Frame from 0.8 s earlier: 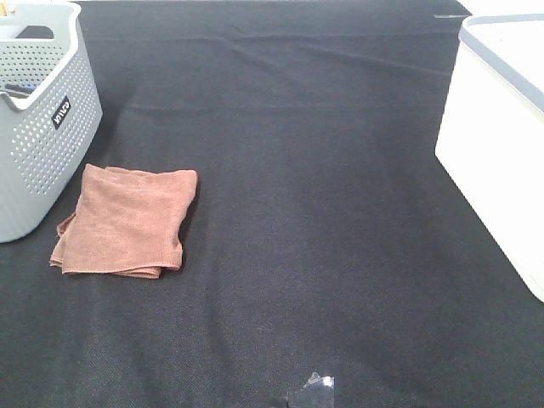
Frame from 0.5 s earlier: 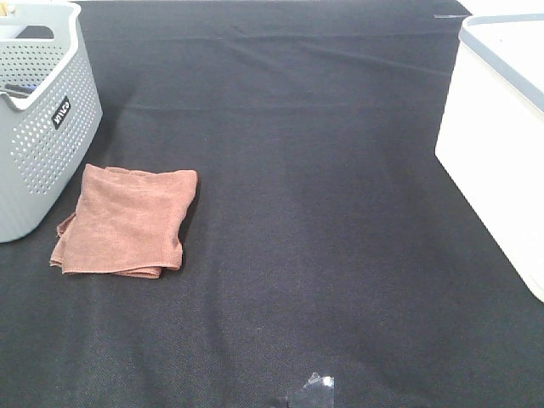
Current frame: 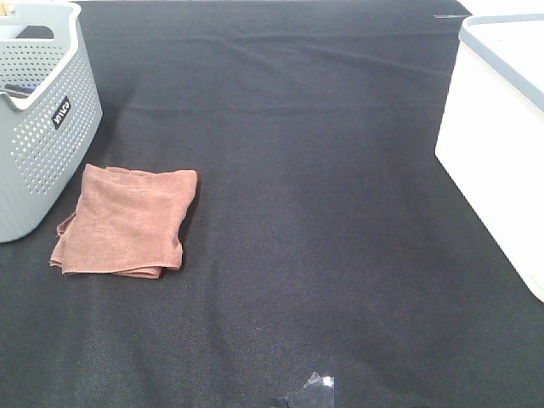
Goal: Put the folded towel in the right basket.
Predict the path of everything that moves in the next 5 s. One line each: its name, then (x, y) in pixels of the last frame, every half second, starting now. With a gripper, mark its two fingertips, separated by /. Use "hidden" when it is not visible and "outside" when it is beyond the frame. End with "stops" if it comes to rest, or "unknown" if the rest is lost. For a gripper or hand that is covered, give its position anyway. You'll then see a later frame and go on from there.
black robot gripper: outside outside outside outside outside outside outside outside (379, 92)/(458, 131) (281, 144)/(349, 174) (204, 181)/(263, 204)

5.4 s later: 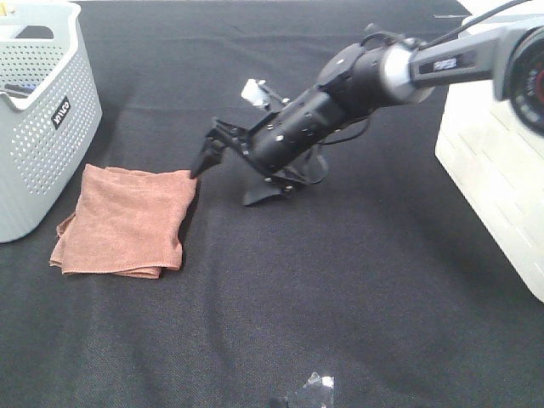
folded reddish-brown towel: (127, 221) (115, 226) (104, 233) hidden hidden hidden hidden hidden hidden hidden hidden
black robot gripper: (192, 176)/(245, 203) (103, 202)/(161, 219) (89, 233)/(119, 234) outside outside outside outside outside outside outside outside

